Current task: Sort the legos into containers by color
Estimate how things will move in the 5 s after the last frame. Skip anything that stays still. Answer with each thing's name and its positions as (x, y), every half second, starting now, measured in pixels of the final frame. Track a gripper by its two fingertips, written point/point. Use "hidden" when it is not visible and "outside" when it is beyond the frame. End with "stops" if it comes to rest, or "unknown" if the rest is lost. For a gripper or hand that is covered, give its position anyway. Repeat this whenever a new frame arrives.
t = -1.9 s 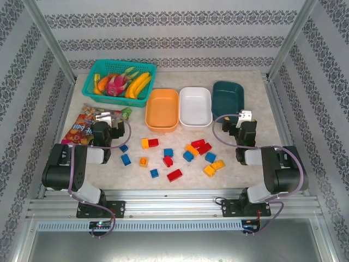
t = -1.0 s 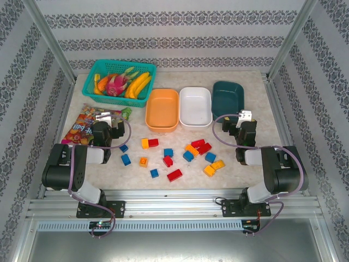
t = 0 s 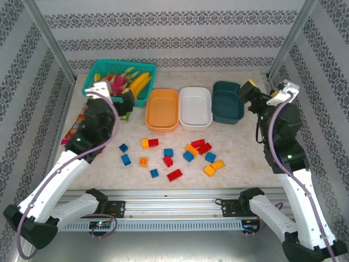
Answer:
yellow lego brick: (218, 165) (218, 165) (218, 165) (218, 165) (218, 165) (225, 148) (226, 133) (226, 119) (227, 113) stops
robot's left gripper: (104, 95)/(127, 92) (126, 122)/(146, 119) (153, 148)/(168, 151) (159, 152)/(174, 156) (162, 153)/(176, 157) (165, 149)/(180, 152) (179, 114)/(195, 113) (182, 109)/(198, 108) (163, 117)/(180, 114) (116, 153)/(133, 144) (117, 154)/(130, 145)
robot's right gripper: (248, 82)/(269, 91) (238, 127)/(249, 136) (223, 157)/(230, 167) (216, 159)/(222, 169) (216, 163)/(220, 170) (225, 146)/(228, 151) (228, 105)/(232, 109) (225, 108)/(231, 113) (223, 92)/(234, 100) (181, 141)/(195, 139) (168, 154)/(180, 149)

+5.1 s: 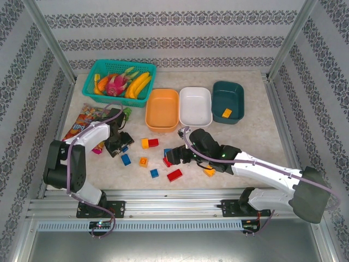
small blue lego brick: (124, 148) hidden hidden hidden (162, 116) stops
long red lego brick: hidden hidden (204, 148) (204, 148) (204, 148) (204, 148) (204, 148) (203, 148) (203, 150) (206, 135) (198, 124)
long red lego brick: hidden hidden hidden (198, 144) (198, 144) (198, 144) (198, 144) (194, 145) (190, 145) stops
robot's left gripper: (118, 153)/(129, 145) (123, 150)/(128, 147) (142, 117)/(147, 115) (161, 112)/(166, 111) (158, 115)/(168, 115) (154, 103)/(168, 101) (142, 128)/(156, 127) (136, 129)/(150, 128) (137, 130)/(151, 129) (141, 129)/(155, 127) (149, 113)/(164, 110)
robot's right gripper: (167, 154)/(180, 149) (166, 153)/(179, 148) (175, 137)/(189, 134) (194, 117)/(208, 121) (216, 129)/(228, 138) (220, 139)/(228, 147) (210, 140)/(217, 148) (203, 142)/(210, 149) (204, 147)/(208, 152) (206, 130)/(210, 134) (197, 108)/(202, 111)

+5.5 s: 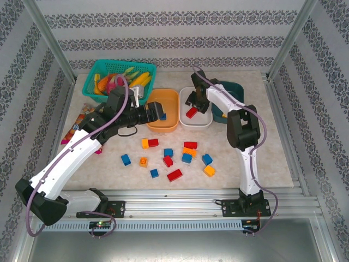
blue lego brick: (126, 159) (126, 159) (126, 159) (126, 159) (126, 159) (125, 159) hidden (154, 119) (153, 122) stops
robot's left gripper: (148, 113)/(162, 110) (142, 116)/(157, 113) (129, 127)/(145, 123) (117, 160)/(132, 153) (120, 162)/(133, 158) (123, 162)/(129, 160) (144, 122)/(150, 121) (154, 121)/(160, 121) (151, 123)/(162, 123) (153, 113)/(169, 112) (144, 137)/(162, 137)
robot's right gripper: (191, 106)/(200, 111) (197, 88)/(207, 95) (193, 106)/(206, 110) (162, 160)/(175, 153) (159, 157)/(171, 150) (158, 154)/(170, 148) (185, 120)/(200, 121) (197, 110)/(210, 116) (200, 119)/(214, 126) (211, 154)/(225, 165) (207, 164)/(219, 176)

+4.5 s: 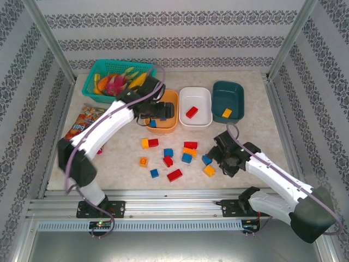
yellow lego brick: (209, 171) (209, 171) (208, 171) hidden (225, 109) (221, 112) (219, 113) (218, 114) hidden hidden (218, 114)
robot's left gripper: (153, 114)/(170, 114) (143, 137)/(161, 137) (144, 139)/(161, 139) (149, 129)/(166, 129) (172, 103)/(190, 101) (173, 103)/(191, 101) (159, 112)/(178, 110) (138, 129)/(158, 127) (135, 146)/(152, 144) (134, 155)/(149, 153) (133, 162)/(148, 163)
robot's right gripper: (211, 157)/(225, 169) (206, 164)/(218, 176) (206, 168)/(213, 174) (201, 141)/(209, 145) (222, 106)/(229, 110) (218, 109)/(224, 113) (217, 107)/(227, 113) (212, 90)/(223, 96) (183, 144)/(195, 143) (177, 148)/(189, 147) (174, 151)/(186, 150)

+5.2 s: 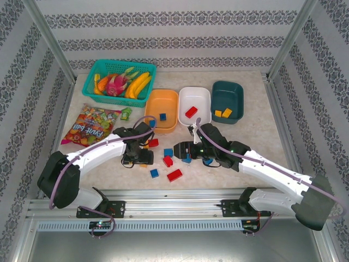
red lego brick: (153, 142) hidden (153, 142) (153, 142) (153, 142) (154, 144) (154, 146) (156, 147) (168, 132) (184, 113) (190, 116)
robot's left gripper: (133, 162)/(149, 163) (146, 148)/(159, 145) (149, 148)/(160, 139) (147, 151)/(154, 138) (149, 149)/(153, 138) (150, 150)/(153, 141) (151, 152)/(155, 144) (153, 150)/(155, 146) (162, 140)/(165, 136) (183, 111)/(188, 109) (189, 116)/(194, 116)
robot's right gripper: (174, 150)/(186, 150) (175, 149)/(187, 148) (177, 148)/(189, 148) (178, 147)/(190, 147) (179, 148)/(191, 149) (181, 148)/(193, 149) (181, 148)/(193, 149) (181, 147)/(193, 149) (189, 129)/(200, 132) (205, 113)/(215, 120) (210, 118)/(219, 126)

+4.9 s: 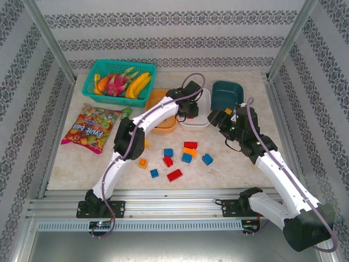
yellow lego brick: (145, 142) hidden (145, 142) (145, 142) hidden hidden hidden hidden (218, 106) (217, 105) hidden
robot's left gripper: (188, 114)/(193, 114) (186, 118)/(196, 119) (171, 100)/(185, 98) (108, 147)/(128, 141) (93, 163)/(112, 157) (93, 164)/(112, 158) (116, 144)/(136, 142) (157, 121)/(176, 121) (167, 116)/(186, 114) (160, 120)/(180, 118) (154, 144)/(172, 144)
robot's right gripper: (210, 115)/(219, 124) (211, 118)/(219, 128) (191, 123)/(203, 126) (143, 149)/(157, 145) (138, 148)/(151, 144) (143, 143)/(148, 142) (164, 123)/(170, 123) (225, 105)/(230, 107) (218, 101)/(223, 104) (217, 98)/(227, 103) (192, 135)/(207, 135)

